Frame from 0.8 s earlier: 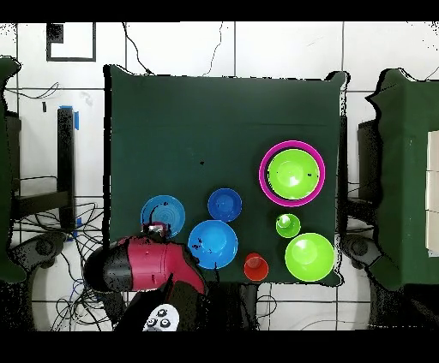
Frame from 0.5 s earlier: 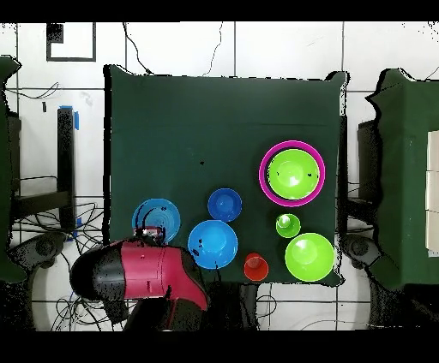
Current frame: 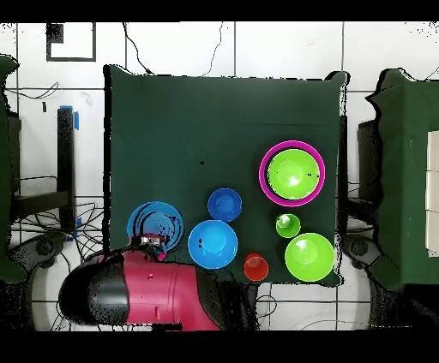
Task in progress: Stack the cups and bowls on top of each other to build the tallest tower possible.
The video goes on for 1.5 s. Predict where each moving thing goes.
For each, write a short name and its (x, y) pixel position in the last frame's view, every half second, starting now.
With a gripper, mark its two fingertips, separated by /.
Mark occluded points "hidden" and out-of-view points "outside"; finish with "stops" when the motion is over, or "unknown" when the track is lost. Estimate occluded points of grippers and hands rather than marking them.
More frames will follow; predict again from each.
light blue ribbed bowl: (156, 229) (192, 234) (219, 238) (230, 240)
robot gripper: (152, 245)/(150, 253) (192, 251)/(191, 259) (218, 253)/(218, 261) (231, 255)/(231, 262)

